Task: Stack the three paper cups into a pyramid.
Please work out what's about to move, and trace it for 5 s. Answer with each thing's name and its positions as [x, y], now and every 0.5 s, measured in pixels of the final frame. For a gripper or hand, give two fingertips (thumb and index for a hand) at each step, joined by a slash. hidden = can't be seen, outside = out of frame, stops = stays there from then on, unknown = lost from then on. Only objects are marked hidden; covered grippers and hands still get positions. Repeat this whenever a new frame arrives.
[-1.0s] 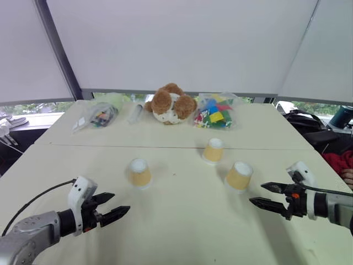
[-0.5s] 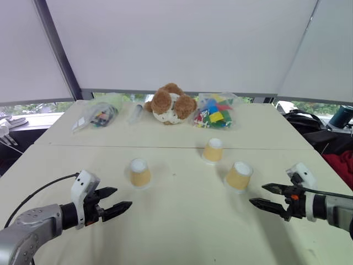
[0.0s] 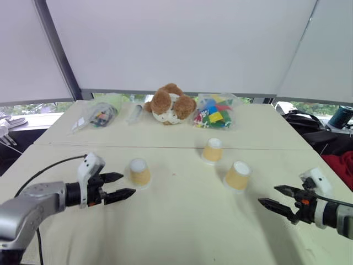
yellow and white paper cup: [238, 177] [238, 177] [238, 177] [230, 178] [203, 180] [198, 181] stops
yellow and white paper cup: [212, 151] [212, 151] [212, 151] [212, 151] [212, 151] [212, 151] [211, 151] [210, 151] [208, 150] [225, 160] [224, 183]
left gripper: [124, 176]/[136, 190] [137, 169]/[145, 192] [137, 179]/[146, 201] [132, 183]/[142, 204] [133, 184]/[144, 205] [136, 176]/[148, 196] [142, 166]/[153, 185] [142, 165]/[155, 183] [141, 167]/[154, 185] [140, 168]/[152, 187] [140, 170]/[151, 190]
right gripper: [274, 187]/[258, 199] [255, 166]/[238, 177] [247, 164]/[229, 173] [237, 165]/[222, 174] [207, 167]/[196, 181] [201, 158]/[192, 174] [218, 133]/[204, 142] [216, 134]/[202, 141] [213, 139]/[202, 144] [230, 145]/[219, 156] [226, 166]/[217, 181]
human hand: outside outside outside outside outside outside [350, 95]/[345, 93] [313, 111]/[311, 109] [288, 127]/[285, 129] [293, 129]/[295, 134] outside

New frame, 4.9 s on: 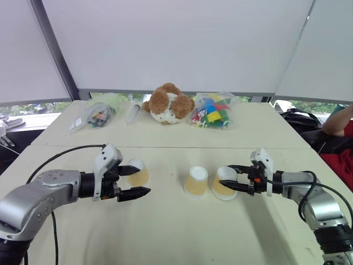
yellow and white paper cup: [138, 174] [139, 174] [140, 174] [141, 174] [142, 173] [152, 157] [164, 137] [191, 140] [221, 155] [223, 160] [222, 162]
left gripper: [141, 170]/[151, 189] [140, 172]/[151, 191] [136, 168]/[149, 185] [132, 162]/[146, 177] [128, 156]/[143, 169] [145, 141]/[157, 153] [162, 121]/[171, 133] [194, 124]/[201, 137] [225, 136]/[232, 154] [228, 142]/[234, 160] [227, 144]/[233, 165]
right gripper: [227, 166]/[218, 181] [222, 166]/[213, 181] [220, 162]/[212, 178] [218, 157]/[211, 176] [217, 153]/[211, 173] [229, 150]/[220, 169] [244, 149]/[233, 167] [254, 161]/[241, 177] [258, 174]/[243, 189] stops
human hand: outside [298, 136]/[296, 140] [304, 141]/[304, 147] [312, 149]/[314, 156] [320, 156]/[325, 165] [320, 149]/[323, 157] [320, 142]/[322, 148] [314, 134]/[316, 139] [309, 134]/[312, 138] [313, 137]/[315, 143] [311, 138]/[313, 144]

